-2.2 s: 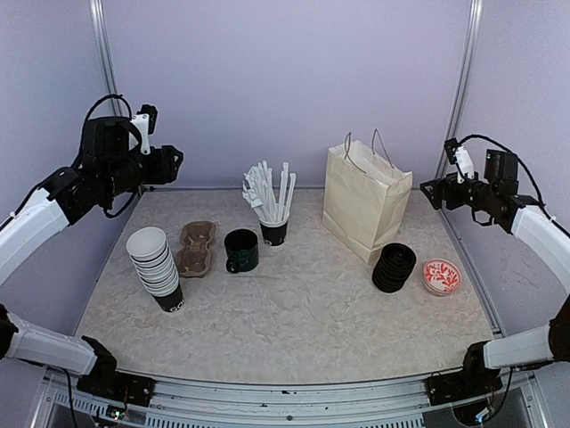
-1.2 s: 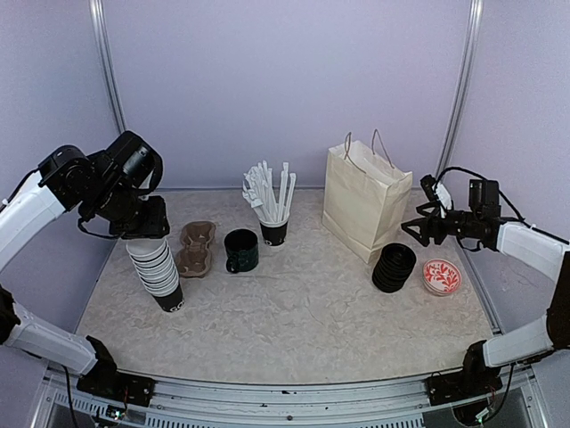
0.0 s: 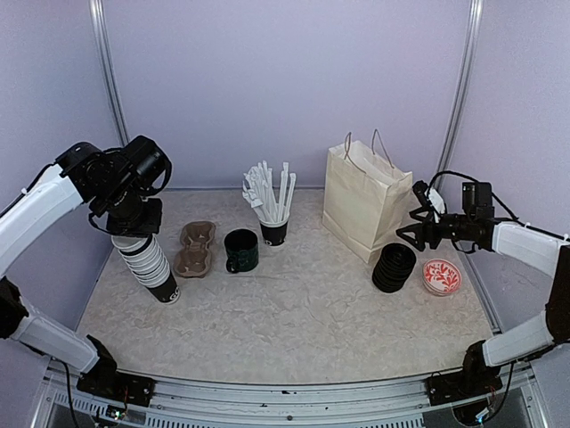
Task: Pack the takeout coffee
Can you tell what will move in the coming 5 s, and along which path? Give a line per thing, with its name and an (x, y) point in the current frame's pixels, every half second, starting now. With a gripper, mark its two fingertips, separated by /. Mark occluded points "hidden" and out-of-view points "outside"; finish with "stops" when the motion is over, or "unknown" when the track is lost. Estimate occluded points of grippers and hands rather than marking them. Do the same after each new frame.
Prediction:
black paper coffee cup: (136, 246) (175, 233) (227, 223) (292, 263) (310, 296) (308, 290) stops
black plastic lid: (398, 255) (398, 255) (398, 255) (398, 255) (398, 255) (398, 255) (398, 255) (398, 255) (398, 254) (387, 229) (373, 204)
robot's left gripper: (148, 231)/(149, 231) (147, 209)/(147, 209) (175, 166)/(176, 166) (317, 272)/(317, 272) (323, 293)/(324, 294) (319, 283)/(328, 294) (315, 207)/(346, 228) (318, 217)/(342, 229) (317, 213)/(342, 223) (314, 212)/(340, 224) (319, 208)/(347, 237)
robot's right gripper: (397, 232)/(410, 215) (397, 234)/(409, 217) (395, 237)/(406, 220) (395, 234)/(404, 217) (396, 236)/(404, 220) (396, 260)/(399, 244) (395, 268)/(398, 251) (394, 270)/(395, 260) (395, 269)/(396, 265) (389, 250)/(389, 249) (383, 216)/(382, 215)

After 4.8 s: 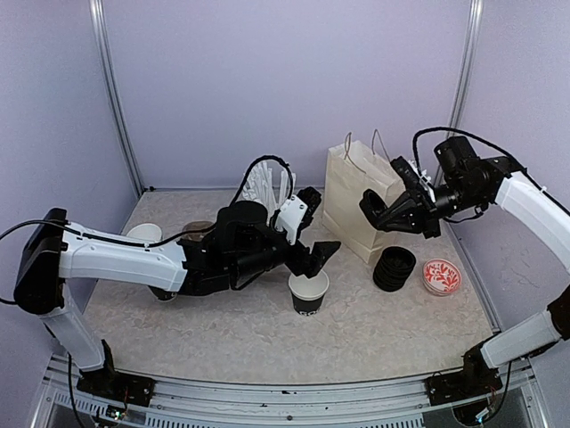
black plastic lid: (373, 210) (373, 198) (373, 203) (373, 203) (373, 204) (373, 206) (373, 205) (370, 208) (325, 214) (282, 250) (258, 269)
robot's left gripper: (311, 220)/(338, 244) (334, 203)/(361, 236) (357, 196)/(383, 229) (358, 198)/(384, 230) (353, 197)/(377, 225) (356, 197)/(378, 225) (357, 195)/(379, 222) (358, 201)/(377, 225) (308, 204)/(330, 224) (256, 249)/(276, 269) (244, 257)/(264, 276)
robot's right gripper: (379, 226)/(378, 224) (385, 212)/(384, 211) (384, 216)/(383, 215) (385, 217)/(384, 216) (384, 217)/(383, 217) (384, 218)/(383, 218) (383, 217)/(382, 217) (386, 221)/(377, 214) (363, 260)/(361, 248) (338, 292)/(334, 275) (324, 309)/(317, 293)

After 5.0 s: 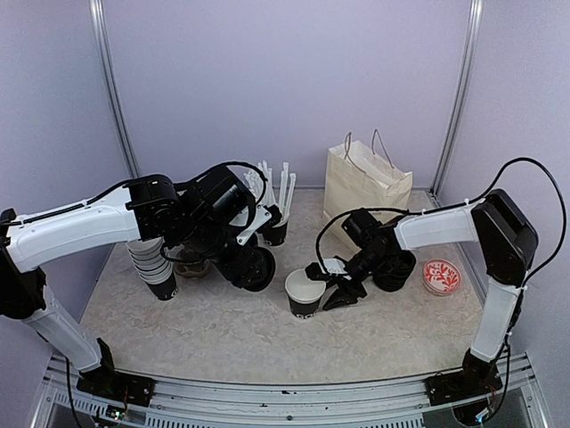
black paper coffee cup: (305, 292) (288, 308) stops
black plastic lid: (257, 269) (266, 285) (275, 293) (280, 297) (284, 299) stops
robot's left gripper: (244, 257)/(264, 276) (252, 268)/(269, 291) (266, 279)/(281, 303) (271, 282)/(286, 306) (278, 283)/(294, 307) (279, 267)/(304, 301) (254, 252)/(278, 260) (266, 279)/(284, 283) (273, 287)/(285, 290) (275, 288)/(286, 292) (271, 287)/(288, 294)
robot's right gripper: (324, 309)/(317, 293) (313, 326)/(304, 311) (331, 311)/(322, 294) (333, 309)/(325, 293) (335, 308)/(327, 292) (339, 298)/(333, 283) (323, 292)/(322, 286) (313, 307)/(312, 304) (308, 307)/(308, 306) stops

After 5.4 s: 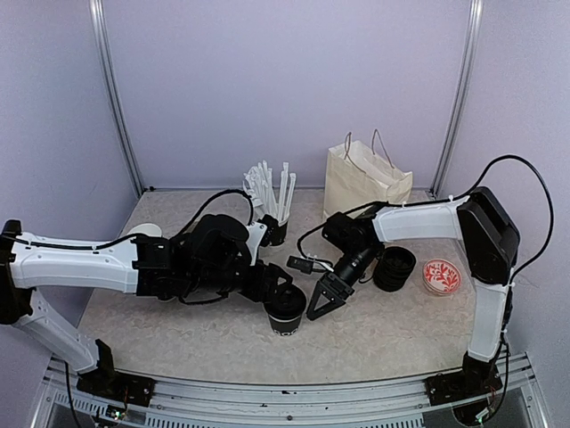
robot's left gripper: (270, 272)/(291, 280) (244, 304)/(263, 307) (257, 305)/(275, 305) (263, 302)/(280, 303) (264, 301)/(280, 303) (265, 293)/(284, 298) (260, 241)/(293, 259) (209, 130)/(250, 133) (192, 143)/(225, 146) (193, 142)/(225, 145) (197, 146)/(229, 150)
robot's right gripper: (310, 319)/(309, 315) (321, 318)/(319, 312) (304, 284)/(304, 279) (300, 294)/(299, 291) (300, 295)/(300, 294) (302, 295)/(301, 292) (311, 276)/(309, 266) (308, 240)/(306, 212) (289, 296)/(279, 265) (290, 308)/(277, 277) (288, 318)/(275, 289)

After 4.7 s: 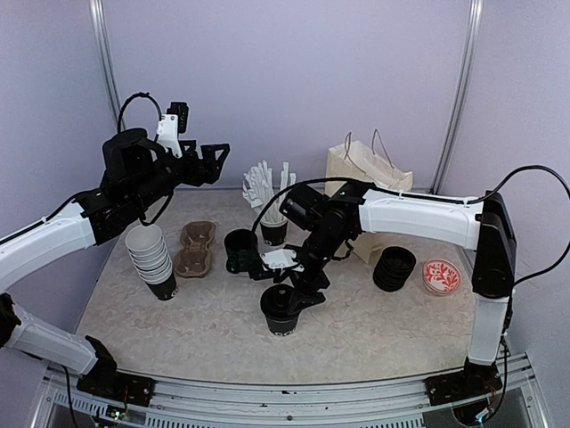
black paper coffee cup: (281, 311) (281, 313) (319, 306) (377, 299) (406, 300) (417, 300) (423, 300) stops
black plastic lid: (281, 301) (281, 303) (320, 294) (380, 286) (411, 288) (422, 289) (427, 290) stops
robot's left gripper: (195, 144)/(227, 147) (198, 147)/(230, 151) (199, 147)/(230, 152) (197, 149)/(228, 154) (197, 151)/(228, 156) (199, 149)/(230, 155) (215, 147)/(245, 154) (172, 209)/(192, 210) (158, 232)/(173, 232) (158, 239)/(163, 239) (159, 239)/(160, 239)
robot's right gripper: (289, 314)/(276, 283) (286, 317)/(275, 290) (314, 310)/(305, 285) (386, 292)/(385, 268) (419, 298)/(421, 276) (426, 300)/(430, 277) (423, 285)/(427, 257) (366, 279)/(362, 254) (337, 281)/(333, 259) stops

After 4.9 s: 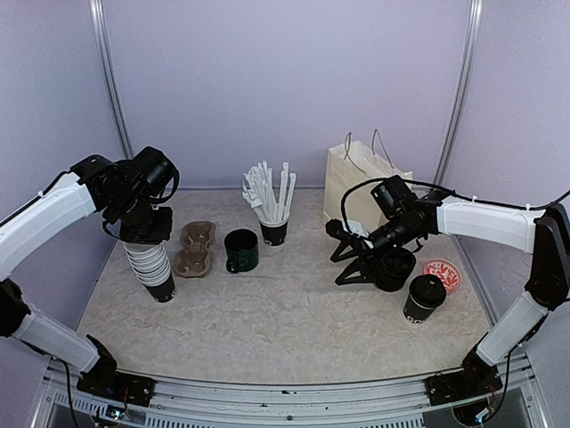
black paper coffee cup: (146, 249) (145, 249) (142, 244) (138, 231) (143, 217) (183, 201) (279, 266) (295, 289) (300, 295) stops
robot's left gripper: (159, 239)/(160, 239) (156, 240)/(162, 241) (157, 241)/(157, 241) (157, 223)/(158, 223) (149, 198)/(150, 198) (202, 181)/(203, 181) (297, 277)/(298, 277) (310, 297)/(314, 303) (312, 280)/(320, 292) (309, 263)/(318, 275) (302, 250)/(312, 262)
robot's right gripper: (337, 283)/(332, 261) (336, 284)/(332, 262) (336, 285)/(331, 263) (334, 288)/(329, 267) (335, 288)/(330, 267) (342, 277)/(339, 257) (386, 260)/(390, 242) (393, 273)/(400, 254) (394, 276)/(397, 266) (395, 270)/(397, 265) (395, 266)/(396, 265)

